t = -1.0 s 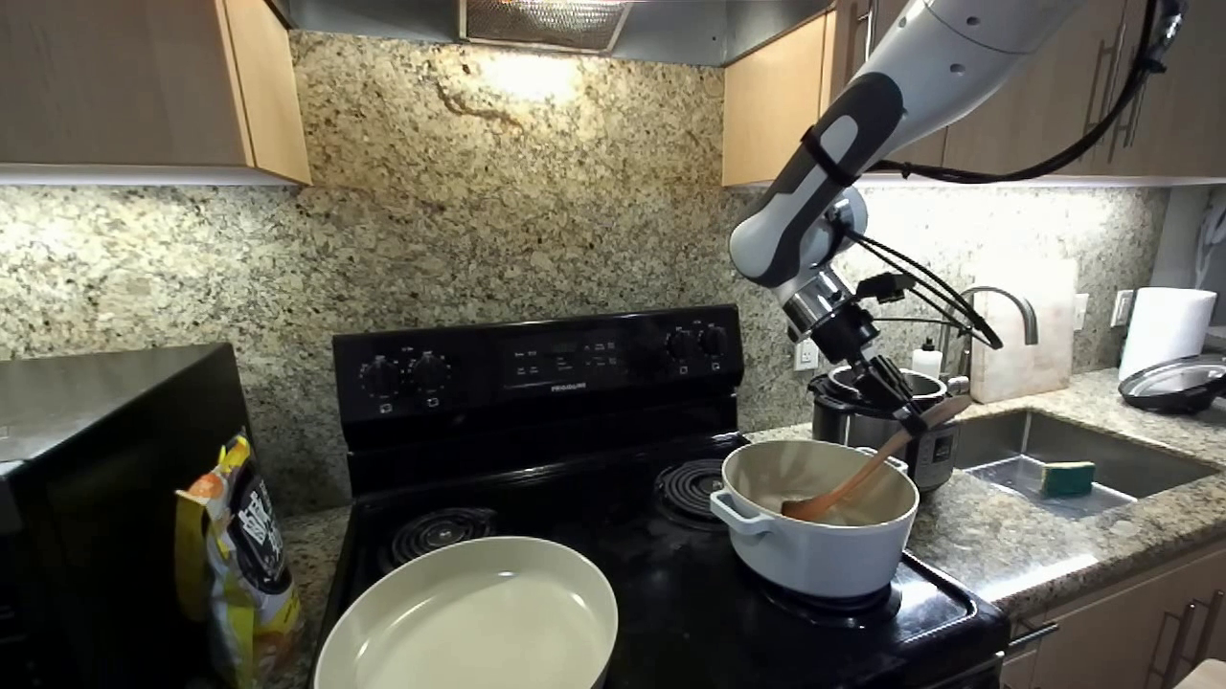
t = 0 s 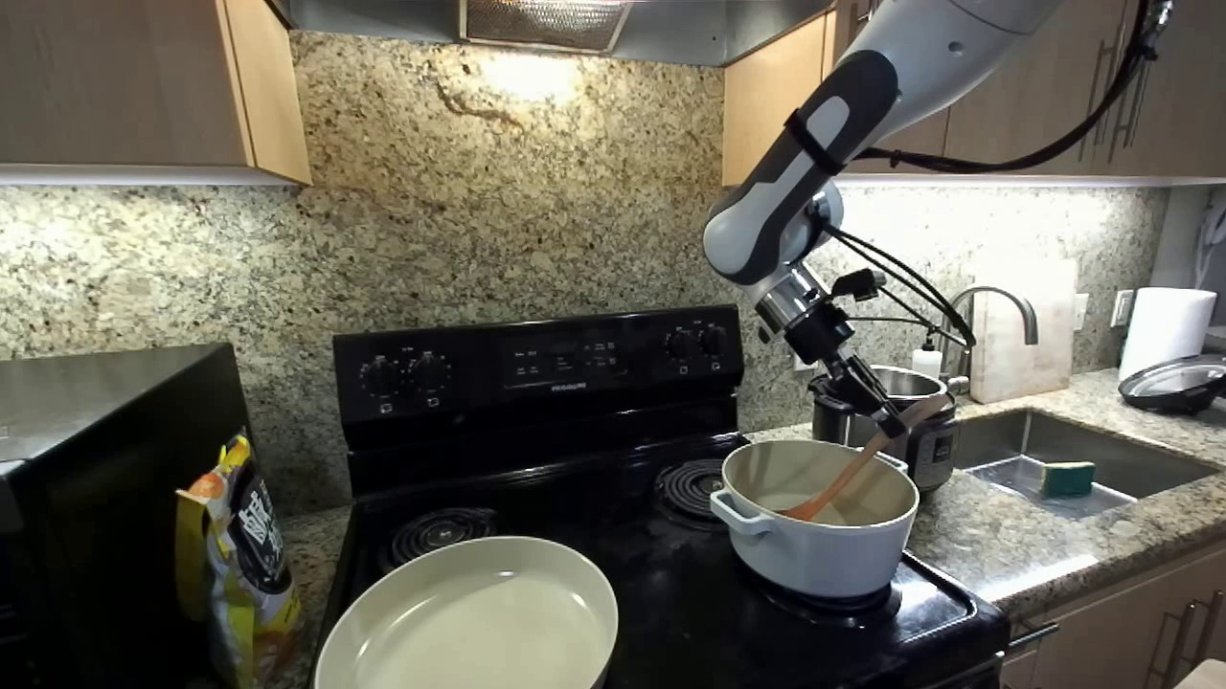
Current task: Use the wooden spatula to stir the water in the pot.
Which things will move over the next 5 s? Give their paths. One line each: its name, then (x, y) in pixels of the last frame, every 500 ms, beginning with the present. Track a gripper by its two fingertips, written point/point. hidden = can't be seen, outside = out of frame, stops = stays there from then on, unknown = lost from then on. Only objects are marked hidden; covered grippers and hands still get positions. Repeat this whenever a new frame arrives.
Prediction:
gripper: (901, 430)/(900, 435) (900, 437)/(896, 441) (934, 438)/(930, 442) (937, 438)/(933, 442) (915, 437)/(912, 441) (912, 439)/(908, 443) (944, 439)/(939, 443) (942, 446)/(938, 450) (899, 453)/(896, 458) (904, 445)/(900, 450) (924, 442)/(917, 447)

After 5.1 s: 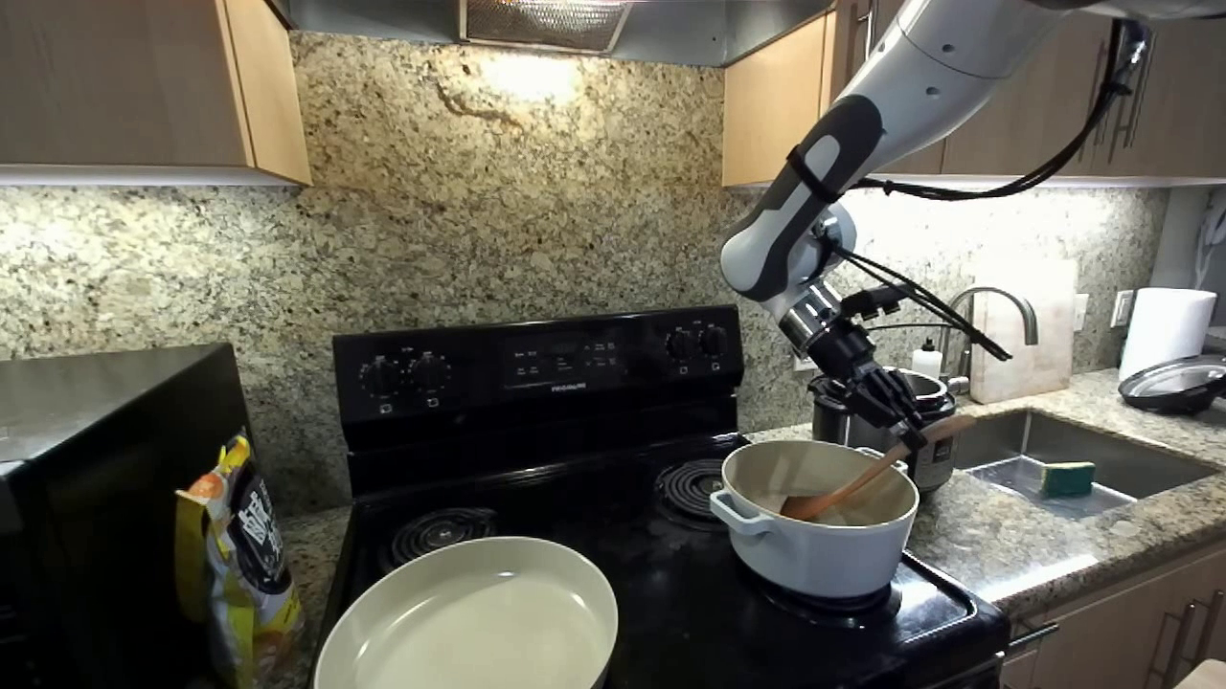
wooden spatula: (872, 473) (867, 472) (863, 474) (861, 486) (861, 500) (865, 510) stops
gripper: (929, 443)/(922, 448) (929, 438)/(923, 445) (910, 437)/(904, 443) (902, 467)/(896, 474) (905, 494)/(898, 500) (909, 505)/(902, 511) (901, 507)/(888, 517) (889, 497)/(864, 514) (862, 484)/(824, 502) (862, 462)/(819, 484) (905, 432)/(867, 465)

